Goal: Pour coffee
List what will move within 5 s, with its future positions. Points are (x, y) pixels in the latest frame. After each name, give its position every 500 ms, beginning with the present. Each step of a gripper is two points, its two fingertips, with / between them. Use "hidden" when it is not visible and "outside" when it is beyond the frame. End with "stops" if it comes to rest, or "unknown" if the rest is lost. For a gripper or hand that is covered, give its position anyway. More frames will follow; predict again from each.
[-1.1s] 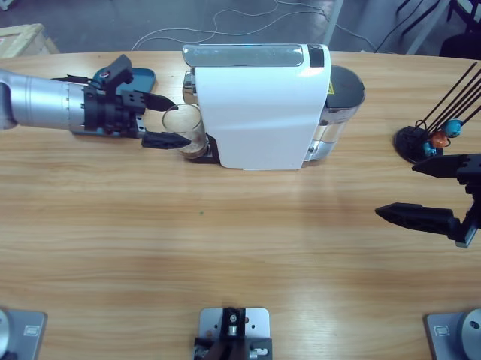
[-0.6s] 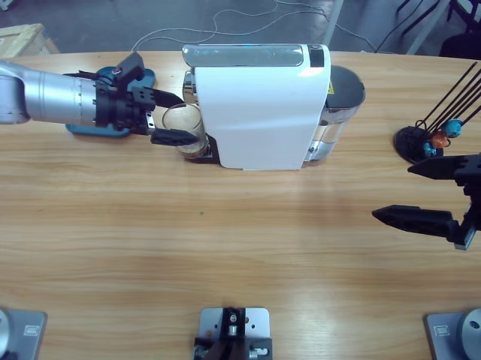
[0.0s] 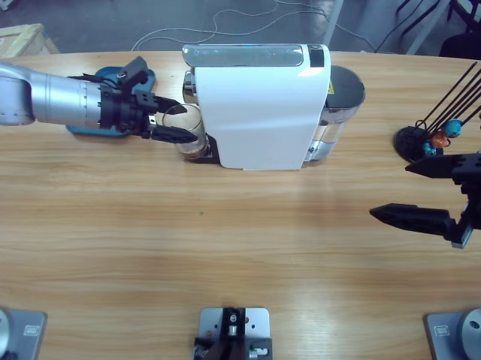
clear glass cup: (185, 131) (179, 127) (110, 74) (104, 83) stops
left gripper: (187, 110)/(198, 138) (180, 105)/(192, 132) (99, 56)/(123, 70) (106, 69)/(119, 76) (96, 72)/(121, 80) (59, 105)/(84, 127) (22, 139)/(47, 175) (22, 149)/(46, 187) (23, 160)/(45, 199) (23, 169)/(44, 209) (23, 169)/(44, 209)
right gripper: (405, 168)/(369, 211) (403, 168)/(367, 211) (404, 169)/(368, 211) (403, 170)/(368, 212) (400, 173)/(365, 214) (440, 166)/(402, 210) (479, 160)/(439, 205) (479, 159)/(438, 204) (479, 158)/(438, 203) (479, 156)/(438, 201) (479, 153)/(442, 197)

